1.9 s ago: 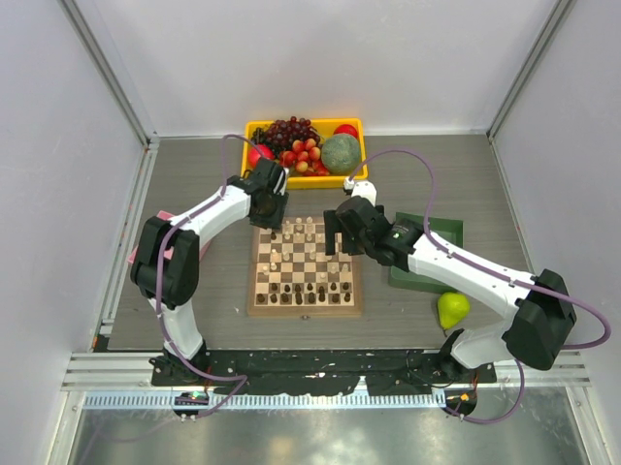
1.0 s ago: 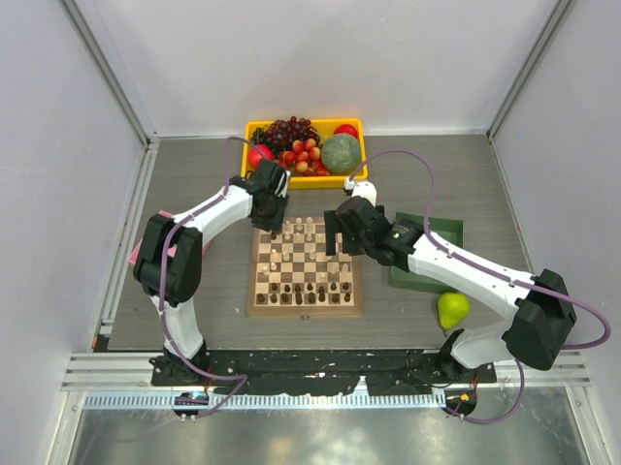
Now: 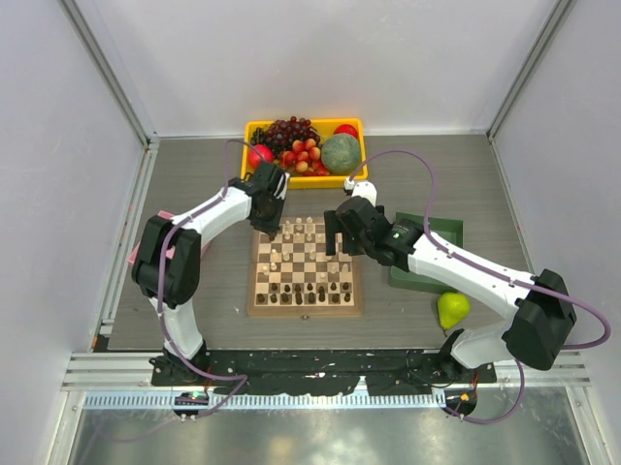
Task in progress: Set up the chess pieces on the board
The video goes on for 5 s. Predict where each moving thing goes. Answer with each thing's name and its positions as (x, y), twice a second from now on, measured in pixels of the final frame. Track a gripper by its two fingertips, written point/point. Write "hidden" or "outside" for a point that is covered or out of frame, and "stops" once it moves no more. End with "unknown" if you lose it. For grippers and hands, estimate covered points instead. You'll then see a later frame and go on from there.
black pawn: (274, 235) (259, 241) (252, 263) (254, 275) (258, 280) (261, 285) stops
robot's left gripper: (272, 232)/(275, 233) (263, 229)/(265, 229) (249, 261)/(252, 261) (260, 272)/(262, 272) (262, 278)/(265, 279) (261, 281)/(264, 281) (263, 281)/(265, 281) (260, 280)/(267, 282) (245, 268)/(262, 271) (201, 254)/(238, 255) (179, 255)/(217, 255)
robot's right gripper: (329, 243)/(363, 239) (329, 243)/(362, 239) (328, 244)/(361, 240) (328, 244)/(361, 240) (328, 244)/(361, 240) (328, 244)/(361, 240) (327, 244)/(360, 240) (327, 244)/(360, 241) (327, 245)/(359, 241) (321, 252)/(351, 248) (309, 249)/(337, 244)

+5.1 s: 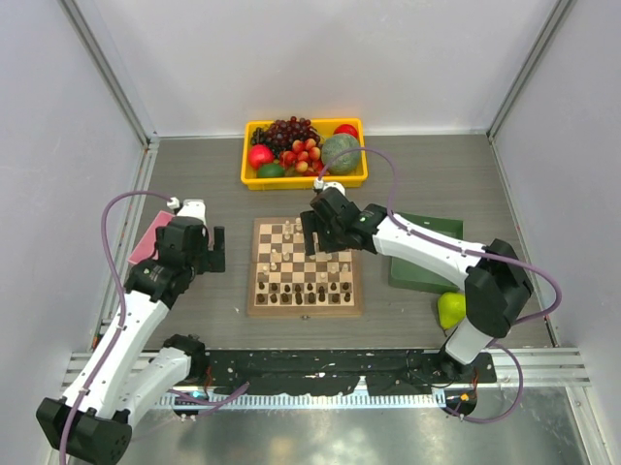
robot's right gripper: (307, 249)/(335, 244) (304, 243)/(329, 238) (311, 234)/(337, 230) (302, 243)/(328, 237) (327, 252)/(352, 249) (336, 262)/(352, 261) (339, 267)/(350, 266) (342, 266)/(350, 266) (344, 267)/(348, 266) (338, 240)/(343, 240) (324, 221)/(329, 220)

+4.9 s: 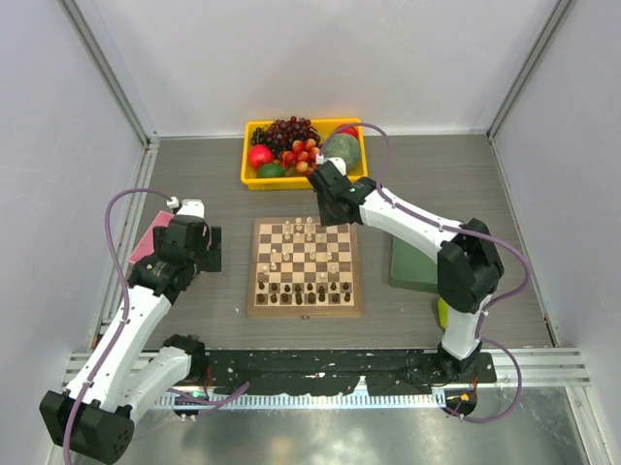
robot's right gripper: (327, 221)/(332, 220) (320, 223)/(324, 222) (319, 224)/(323, 223) (316, 225)/(323, 223) (316, 222)/(328, 219) (308, 227)/(328, 221) (302, 249)/(319, 243) (307, 252)/(317, 248) (309, 252)/(315, 249) (315, 236)/(321, 234) (332, 222)/(338, 221)

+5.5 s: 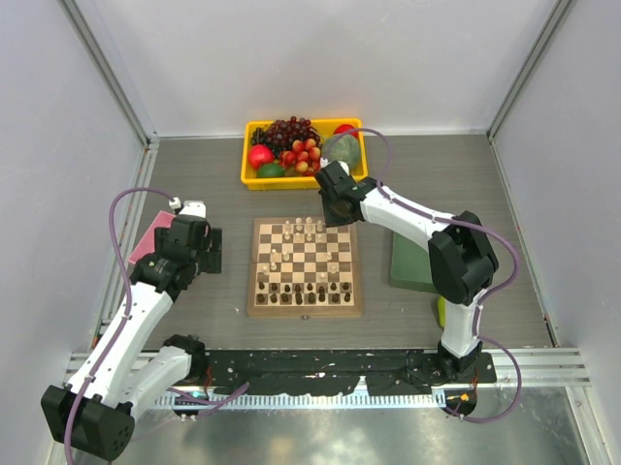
robot's right gripper: (331, 223)/(337, 222) (330, 225)/(336, 224) (328, 228)/(337, 226) (329, 226)/(335, 225) (328, 226)/(334, 224) (324, 226)/(339, 224) (328, 224)/(350, 221) (315, 260)/(330, 256) (315, 267)/(327, 264) (316, 273)/(327, 270) (318, 276)/(327, 273)

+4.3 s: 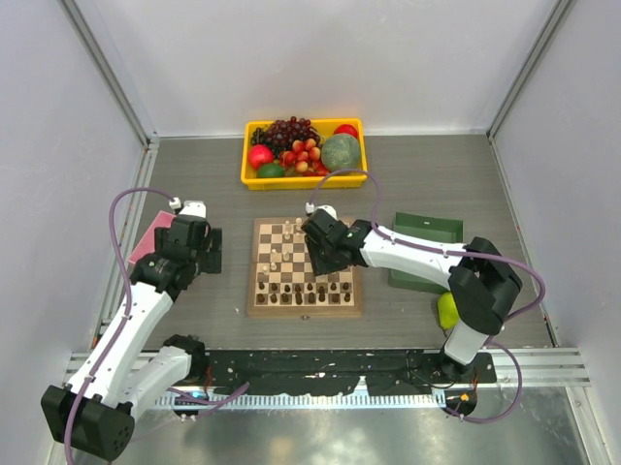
white rook: (322, 276) (322, 276) (322, 276) hidden hidden hidden (343, 227) (343, 227) (343, 227) (343, 227) hidden
robot's left gripper: (172, 259)/(210, 259) (172, 259)/(210, 259) (173, 259)/(210, 259) (173, 259)/(211, 259) (173, 259)/(211, 259) (173, 259)/(211, 259) (173, 259)/(211, 259) (173, 259)/(211, 259) (173, 259)/(211, 259) (173, 259)/(211, 259) (189, 255)/(225, 257)
robot's right gripper: (315, 271)/(327, 268) (317, 275)/(327, 272) (320, 275)/(326, 273) (320, 245)/(326, 243) (340, 219)/(346, 219) (340, 224)/(345, 223) (340, 225)/(346, 224) (335, 222)/(348, 220) (335, 205)/(352, 203) (317, 217)/(335, 214) (307, 234)/(324, 229)

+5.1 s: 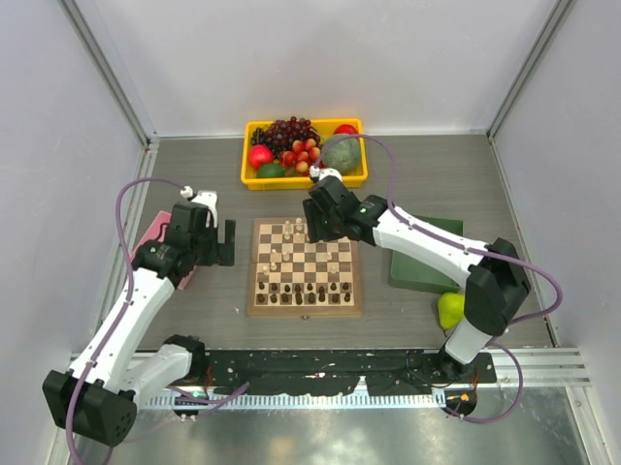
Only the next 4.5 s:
white knight: (286, 256) (286, 256) (286, 256) (286, 256) (286, 256) (286, 256) (285, 252) (279, 237) (274, 227) (274, 227)
robot's left gripper: (195, 251)/(230, 253) (251, 237)/(279, 244) (274, 246)/(293, 253) (280, 246)/(293, 251) (282, 249)/(293, 253) (284, 252)/(291, 255) (287, 253)/(288, 253) (280, 233)/(281, 234) (270, 223)/(271, 223) (273, 225)/(274, 225)
robot's right gripper: (311, 234)/(328, 230) (347, 220)/(365, 220) (362, 218)/(379, 220) (361, 219)/(378, 221) (361, 220)/(377, 223) stops

